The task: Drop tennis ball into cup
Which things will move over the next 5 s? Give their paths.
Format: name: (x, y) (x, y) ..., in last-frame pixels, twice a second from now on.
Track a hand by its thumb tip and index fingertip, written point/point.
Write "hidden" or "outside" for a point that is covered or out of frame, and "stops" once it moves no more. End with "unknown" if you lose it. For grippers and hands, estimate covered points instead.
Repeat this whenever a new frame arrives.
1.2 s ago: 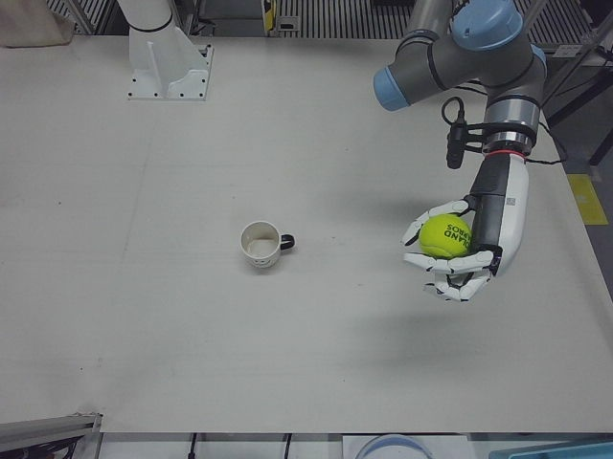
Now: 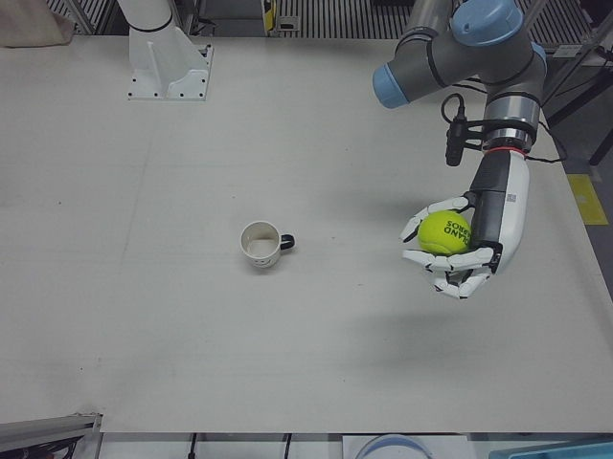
yellow tennis ball: (444, 234) (404, 217) (364, 199) (328, 189) (299, 190) (273, 193) (263, 200) (254, 207) (248, 213) (242, 220) (252, 224)
robot hand: (401, 240)/(402, 253) (367, 221)/(362, 232) (332, 203)/(322, 211) (301, 189)/(287, 198) (278, 185)/(261, 197) (257, 182)/(239, 198) (248, 190)/(229, 205) (240, 197)/(220, 213) (234, 204)/(214, 220) (228, 211)/(208, 227) (239, 216)/(220, 232)

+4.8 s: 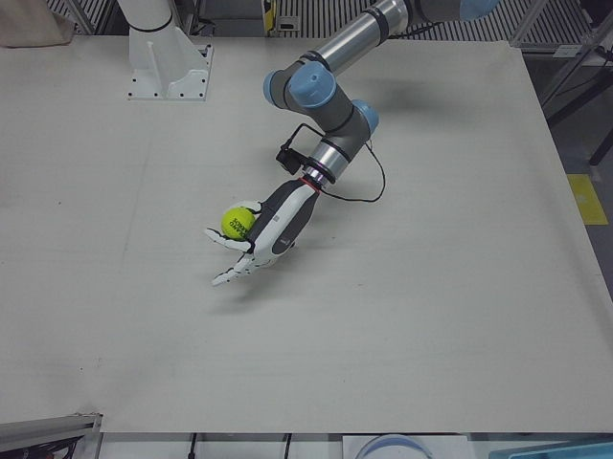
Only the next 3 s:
yellow tennis ball: (239, 224) (268, 225) (265, 225) (262, 227) (259, 243) (260, 248) (262, 248)
robot hand: (225, 214)/(205, 231) (254, 217)/(236, 233) (251, 217)/(233, 233) (248, 216)/(229, 236) (244, 214)/(225, 255) (275, 229)/(280, 295) (319, 250)/(359, 344)

